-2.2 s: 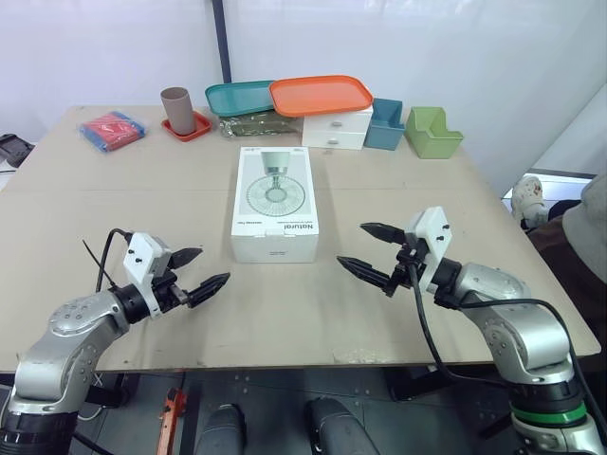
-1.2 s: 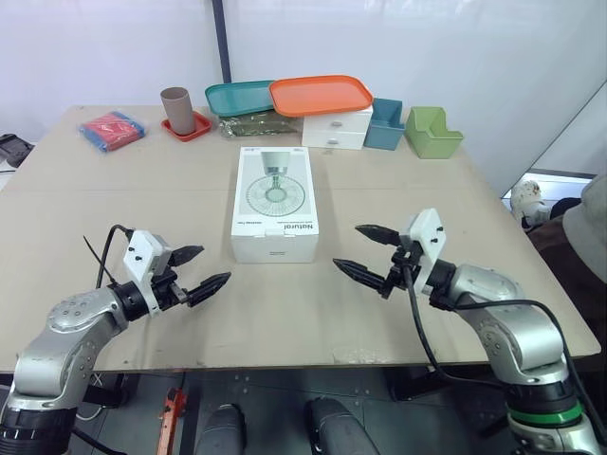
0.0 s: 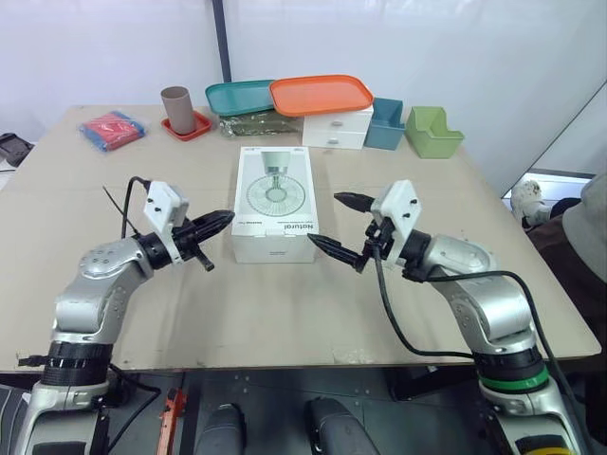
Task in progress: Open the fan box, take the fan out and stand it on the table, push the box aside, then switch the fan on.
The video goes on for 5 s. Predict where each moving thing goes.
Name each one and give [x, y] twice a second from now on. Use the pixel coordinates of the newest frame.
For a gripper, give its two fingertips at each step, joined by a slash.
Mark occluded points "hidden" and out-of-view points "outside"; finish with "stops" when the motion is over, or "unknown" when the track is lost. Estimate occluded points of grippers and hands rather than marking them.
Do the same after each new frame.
left gripper: [232, 212]/[234, 215] [238, 216]/[240, 219] [240, 215]/[242, 218] [240, 216]/[242, 219] [241, 216]/[243, 219] [242, 216]/[244, 219] [244, 215]/[246, 218] stops
right gripper: [334, 195]/[307, 234] [312, 202]/[289, 242] [300, 201]/[279, 240] [298, 197]/[278, 236] [300, 192]/[280, 231] [297, 191]/[279, 232] [292, 194]/[275, 238] [297, 188]/[279, 229] [307, 175]/[285, 213] [318, 186]/[293, 220] [322, 220]/[302, 257]

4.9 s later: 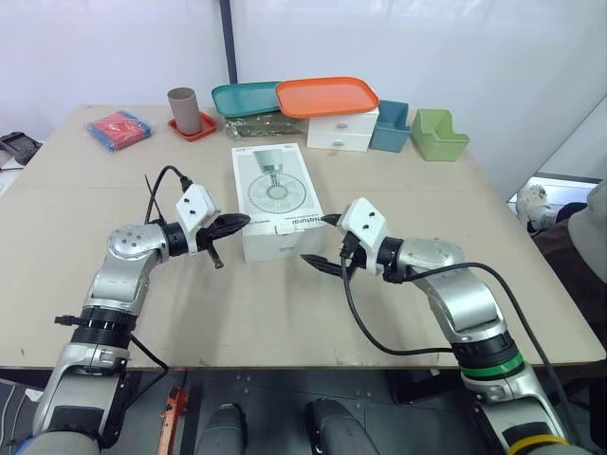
right gripper: [321, 218]/[301, 255] [325, 229]/[306, 264] [330, 240]/[311, 273] [332, 247]/[314, 279] [323, 241]/[307, 273] [315, 233]/[299, 266] [308, 220]/[289, 248] [304, 213]/[283, 241] [302, 211]/[282, 241] [298, 225]/[289, 239] [309, 235]/[308, 239]

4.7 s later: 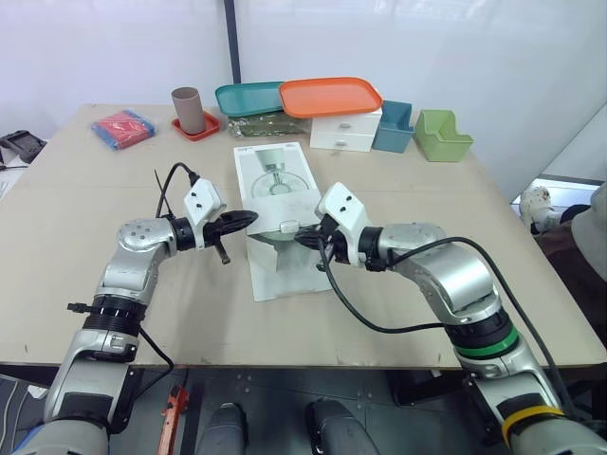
left gripper: [257, 213]/[259, 216] [258, 213]/[260, 216] [256, 214]/[258, 217] [253, 215]/[255, 218] [248, 212]/[250, 215] [246, 210]/[248, 213] [247, 210]/[249, 213] [247, 210]/[248, 213] [242, 209]/[244, 211] [238, 206]/[240, 209] [237, 203]/[239, 206]
right gripper: [296, 234]/[294, 238] [315, 234]/[314, 238] [328, 230]/[327, 234] [331, 227]/[331, 231] [321, 235]/[320, 238] [322, 243]/[322, 245] [327, 238]/[326, 241] [327, 231]/[326, 234] [321, 234]/[320, 236] [315, 232]/[314, 235] [308, 225]/[307, 228]

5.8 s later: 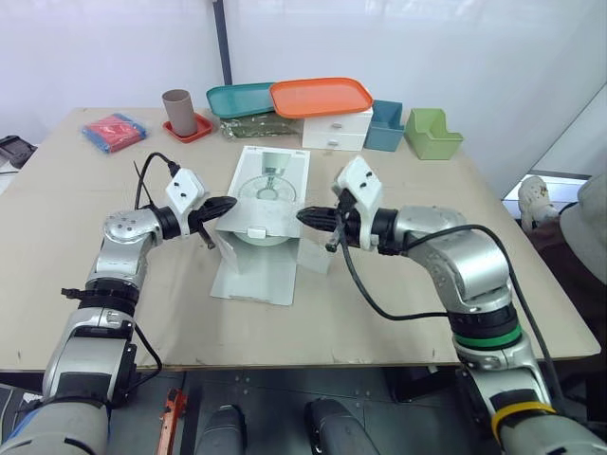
white cardboard fan box: [266, 211] [265, 211] [264, 211] [260, 211] [256, 211] [252, 211] [250, 211] [250, 211] [251, 211] stops
pale green desk fan: [267, 206] [266, 206] [265, 206] [261, 206] [257, 206] [254, 207] [252, 207] [252, 207] [253, 207] stops
left gripper: [235, 198]/[237, 201] [235, 201]/[237, 204] [234, 207]/[236, 210] [228, 229]/[229, 232] [222, 252]/[222, 254] [220, 262]/[220, 265] [228, 238]/[228, 240] [212, 247]/[212, 250] [195, 242]/[196, 245] [205, 231]/[206, 234] [215, 219]/[216, 222]
right gripper: [297, 213]/[296, 216] [295, 212]/[294, 215] [293, 210]/[292, 213] [287, 209]/[286, 212] [281, 208]/[281, 211] [276, 208]/[275, 210] [274, 207]/[273, 210] [274, 206]/[273, 209] [273, 206]/[272, 209] [276, 206]/[275, 209] [279, 206]/[278, 209]

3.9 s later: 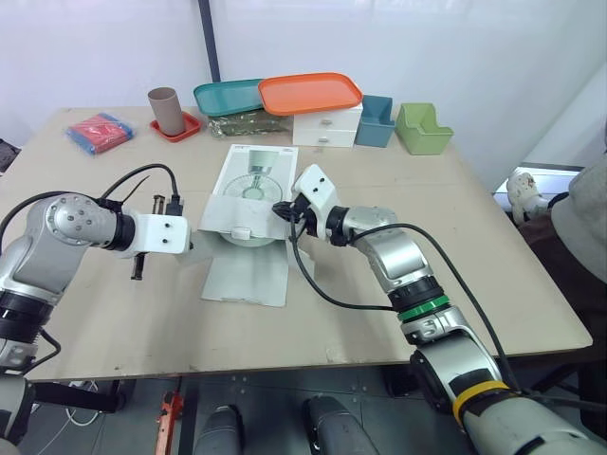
white cardboard fan box: [250, 211] [253, 211] [255, 211] [259, 211] [266, 211] [265, 210] stops
pale green desk fan: [252, 207] [255, 206] [257, 206] [260, 206] [268, 205] [267, 205] stops
left gripper: [193, 245]/[193, 247] [203, 233]/[204, 236] [213, 222]/[214, 224] [221, 214]/[222, 216] [229, 205]/[230, 208] [188, 205]/[189, 208] [220, 246]/[223, 248] [231, 286]/[234, 289] [237, 273]/[239, 277] [241, 263]/[243, 267] [244, 257]/[246, 260]
right gripper: [272, 206]/[271, 209] [275, 206]/[274, 209] [279, 206]/[278, 209] [281, 206]/[280, 209] [281, 206]/[280, 209] [279, 208]/[278, 210] [275, 208]/[274, 210] [276, 209]/[275, 212] [276, 209]/[275, 212] [279, 209]/[278, 212] [286, 207]/[285, 210]

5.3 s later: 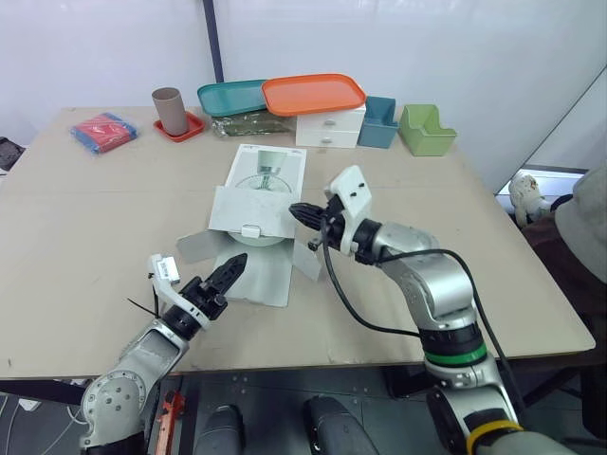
left gripper: [246, 253]/[248, 256] [242, 249]/[244, 253] [242, 248]/[244, 252] [243, 247]/[245, 251] [250, 247]/[252, 251] [251, 245]/[252, 249] [253, 241]/[254, 245] [258, 240]/[259, 244] [261, 238]/[262, 243] [257, 234]/[259, 241] [256, 236]/[258, 240]
right gripper: [290, 206]/[289, 209] [298, 215]/[297, 218] [304, 226]/[303, 229] [307, 228]/[305, 231] [292, 206]/[291, 209] [276, 208]/[275, 211] [279, 207]/[278, 209] [280, 203]/[279, 206] [280, 201]/[279, 204] [277, 206]/[276, 208] [276, 209]/[275, 211]

